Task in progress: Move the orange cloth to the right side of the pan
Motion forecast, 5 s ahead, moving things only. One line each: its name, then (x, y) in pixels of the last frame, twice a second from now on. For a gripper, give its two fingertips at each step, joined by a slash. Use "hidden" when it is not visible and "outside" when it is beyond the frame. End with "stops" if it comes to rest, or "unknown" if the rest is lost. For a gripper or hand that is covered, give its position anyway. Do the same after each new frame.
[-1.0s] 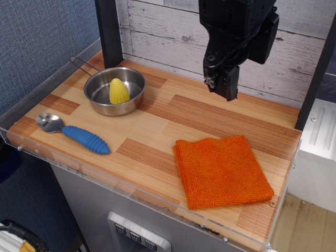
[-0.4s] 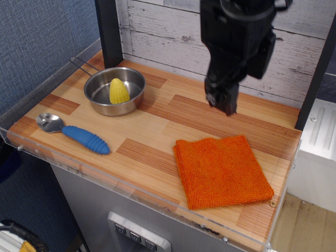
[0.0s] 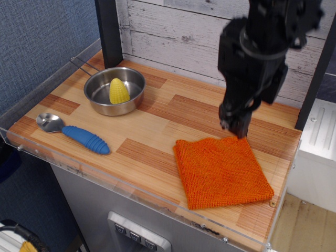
orange cloth: (221, 172) (221, 172) (221, 172) (222, 169) (225, 164) (216, 144) (202, 121) (195, 106) (189, 100) (191, 104) (191, 104)
black robot gripper: (239, 137)/(267, 102) (227, 171)/(255, 140) (218, 193)/(243, 164) (218, 194)/(241, 166) (221, 190)/(243, 164) (213, 166)/(233, 142) (201, 141)/(217, 119) (194, 123)/(209, 103) (187, 117)/(203, 97) (197, 102)/(212, 81) (205, 60)/(222, 37)

